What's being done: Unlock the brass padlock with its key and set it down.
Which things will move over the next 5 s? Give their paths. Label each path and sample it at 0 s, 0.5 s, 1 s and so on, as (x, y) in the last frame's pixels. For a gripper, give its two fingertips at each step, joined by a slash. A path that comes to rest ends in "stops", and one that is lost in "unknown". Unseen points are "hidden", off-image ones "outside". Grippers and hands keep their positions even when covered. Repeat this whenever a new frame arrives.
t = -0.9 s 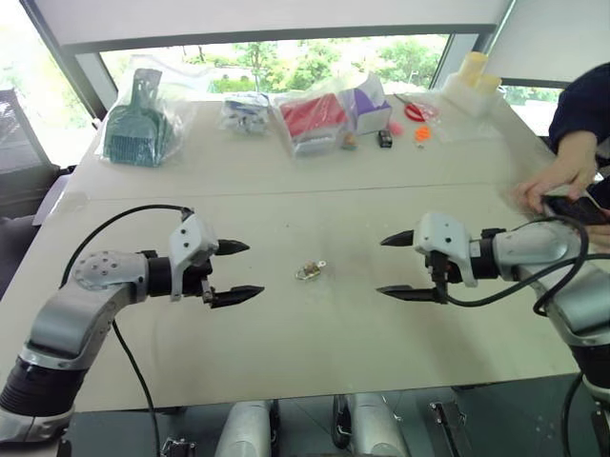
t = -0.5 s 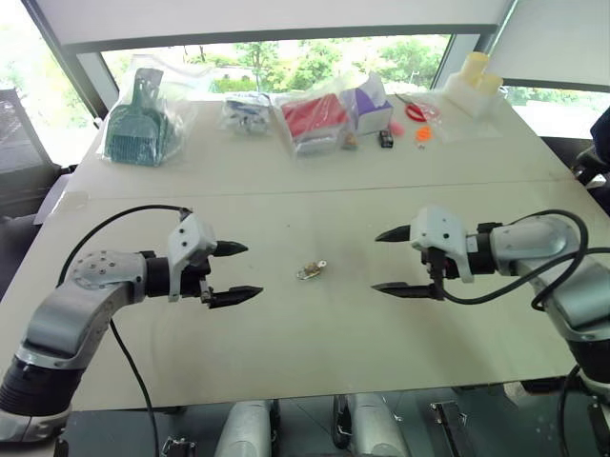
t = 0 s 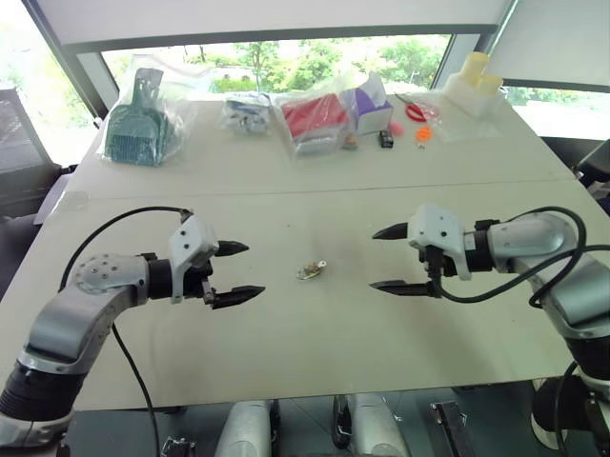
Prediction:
brass padlock: (309, 271) (309, 271) (294, 270) (279, 268) (275, 246) (280, 236) (281, 231) (280, 225) (286, 220) (285, 223) (281, 222)
small silver key: (320, 265) (320, 265) (307, 265) (294, 265) (293, 244) (296, 236) (297, 231) (296, 224) (302, 220) (301, 224) hidden
left gripper: (250, 248)/(265, 288) (297, 259)/(316, 296) (290, 259)/(303, 287) (283, 260)/(289, 278) (285, 237)/(287, 251) (288, 229)/(291, 243) (291, 223)/(292, 238) (290, 216)/(292, 232) (295, 211)/(297, 227) (295, 215)/(295, 230) (291, 214)/(290, 229)
right gripper: (372, 237)/(369, 285) (369, 240)/(365, 288) (351, 230)/(348, 279) (333, 221)/(331, 270) (311, 204)/(311, 254) (300, 223)/(300, 240) (295, 228)/(295, 232) (294, 220)/(294, 226) (290, 207)/(293, 237) (284, 197)/(290, 240) (284, 207)/(287, 228)

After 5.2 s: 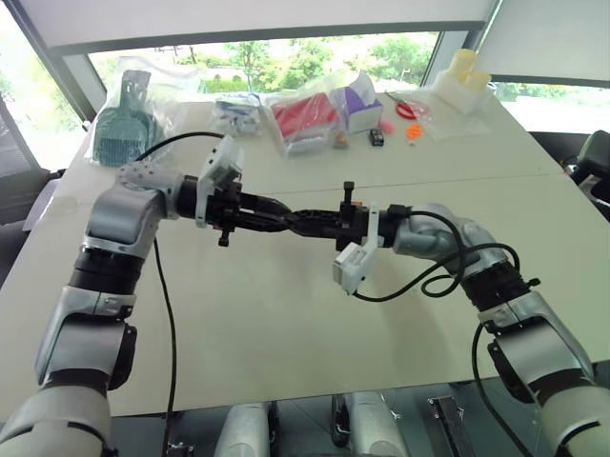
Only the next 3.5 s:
brass padlock: (280, 220) (279, 219) (275, 217) (273, 218) (275, 219) (274, 221) (275, 221) (291, 228)
left gripper: (291, 211)/(289, 227) (289, 210)/(287, 226) (293, 205)/(291, 231) (295, 204)/(294, 236) (282, 213)/(282, 225) (271, 221)/(272, 225) (265, 220)/(266, 224) (255, 226)/(256, 228)
right gripper: (285, 216)/(286, 224) (284, 215)/(285, 223) (280, 213)/(282, 221) (277, 213)/(280, 221) (280, 215)/(282, 222) (281, 215)/(283, 223) (281, 215)/(283, 223) (295, 223)/(296, 231)

